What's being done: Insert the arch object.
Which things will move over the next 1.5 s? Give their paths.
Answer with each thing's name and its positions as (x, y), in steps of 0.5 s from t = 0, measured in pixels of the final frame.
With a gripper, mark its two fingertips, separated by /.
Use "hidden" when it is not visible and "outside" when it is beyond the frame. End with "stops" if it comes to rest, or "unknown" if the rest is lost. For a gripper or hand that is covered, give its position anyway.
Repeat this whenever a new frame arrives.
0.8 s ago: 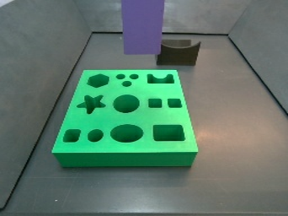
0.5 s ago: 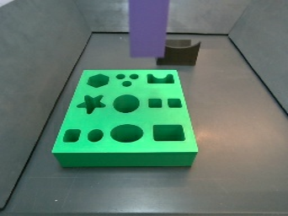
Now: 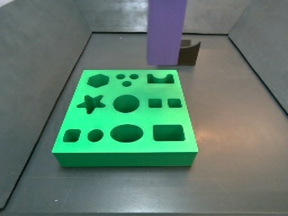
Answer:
purple arch block: (166, 21) (165, 36) (164, 42) (165, 44)
robot gripper: outside (149, 21)/(186, 22) (149, 26)/(185, 27) (149, 28)/(186, 30)

